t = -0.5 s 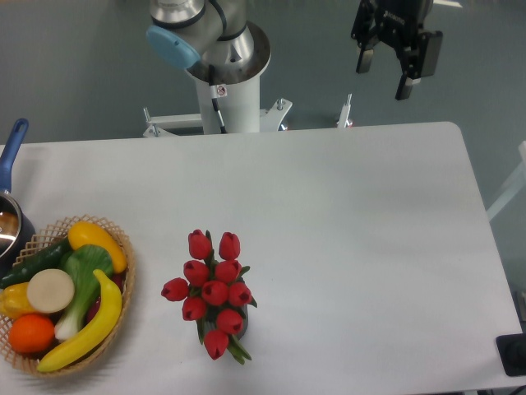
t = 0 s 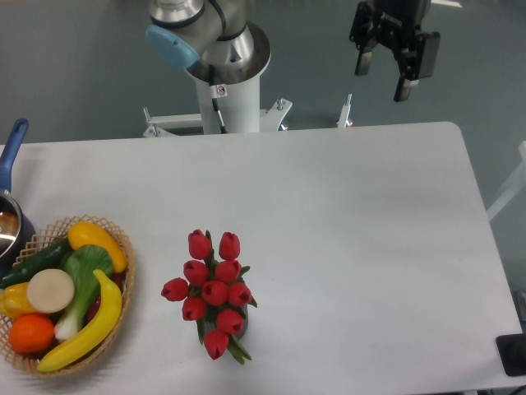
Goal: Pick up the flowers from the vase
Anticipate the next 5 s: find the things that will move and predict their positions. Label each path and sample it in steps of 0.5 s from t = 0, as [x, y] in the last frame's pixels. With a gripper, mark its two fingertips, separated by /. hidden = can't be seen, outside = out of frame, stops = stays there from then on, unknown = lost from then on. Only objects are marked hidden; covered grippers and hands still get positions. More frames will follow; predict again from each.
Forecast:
gripper: [398, 100]/[362, 76] [383, 119]/[338, 104] [350, 145]/[300, 130] [307, 179]/[260, 156] [285, 234]/[242, 204] [264, 267]/[224, 231] [270, 289]/[229, 252] [264, 298]/[224, 260] [254, 300]/[217, 261] [241, 305]/[206, 265] [235, 315]/[199, 274]

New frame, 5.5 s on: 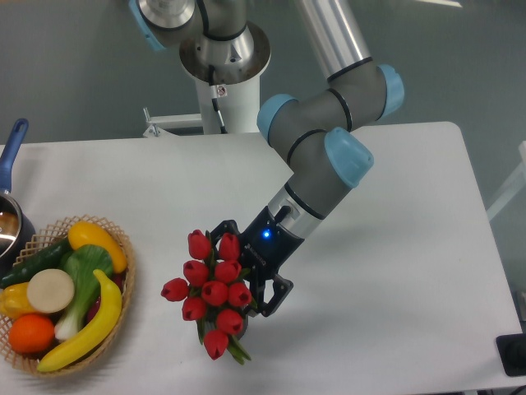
red tulip bouquet: [214, 293] [213, 294] [211, 295] [210, 295] [212, 290] [216, 271] [216, 257] [227, 249] [238, 242] [257, 233] [275, 225]
gripper: [236, 320]/[200, 278] [228, 317]/[201, 286] [221, 313]/[201, 289] [217, 309]/[201, 291] [218, 304]/[204, 287] [219, 285]/[203, 268] [215, 275]/[197, 257] [226, 272]/[205, 254] [233, 269]/[211, 250] [239, 261]/[216, 242] [271, 254]/[245, 234]

